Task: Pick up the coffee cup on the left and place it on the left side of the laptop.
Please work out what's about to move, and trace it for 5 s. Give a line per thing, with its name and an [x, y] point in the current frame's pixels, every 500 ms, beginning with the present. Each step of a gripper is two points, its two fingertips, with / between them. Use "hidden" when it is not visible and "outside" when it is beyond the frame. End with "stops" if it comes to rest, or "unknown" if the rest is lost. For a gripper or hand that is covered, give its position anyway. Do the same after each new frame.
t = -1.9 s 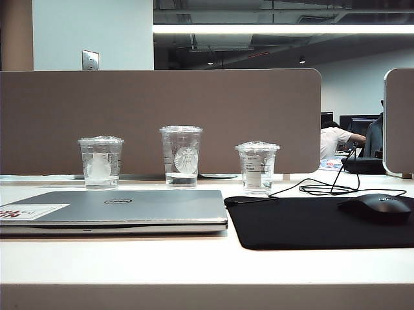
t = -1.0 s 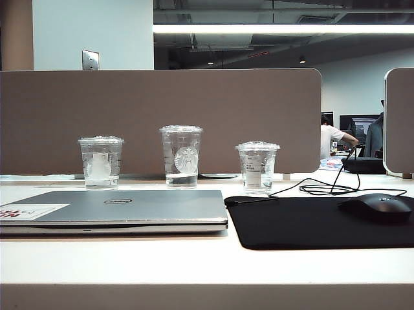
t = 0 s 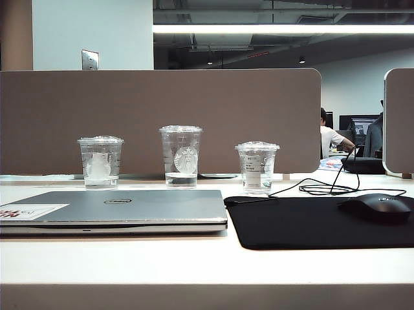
robot's left gripper: outside outside outside [27, 108]/[76, 101] [68, 144]/[111, 139] [80, 162]/[120, 157] [83, 164]/[122, 158] [76, 163]/[117, 158] [78, 167]/[118, 162] [87, 163]/[126, 159] [86, 164]/[124, 160]

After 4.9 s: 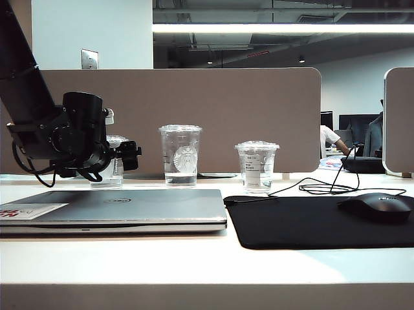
clear lidded plastic coffee cup with white label: [107, 161] [106, 161] [105, 161] [105, 161] [104, 161] [79, 139] [40, 129] [5, 149] [0, 165] [0, 171] [0, 171]
robot's left gripper: [88, 163]/[126, 159] [84, 167]/[122, 163] [88, 161]/[125, 159] [92, 164]/[121, 162] [97, 162]/[116, 162] [87, 133]/[107, 134] [24, 122]/[47, 122] outside/[22, 146] outside outside/[3, 177] outside

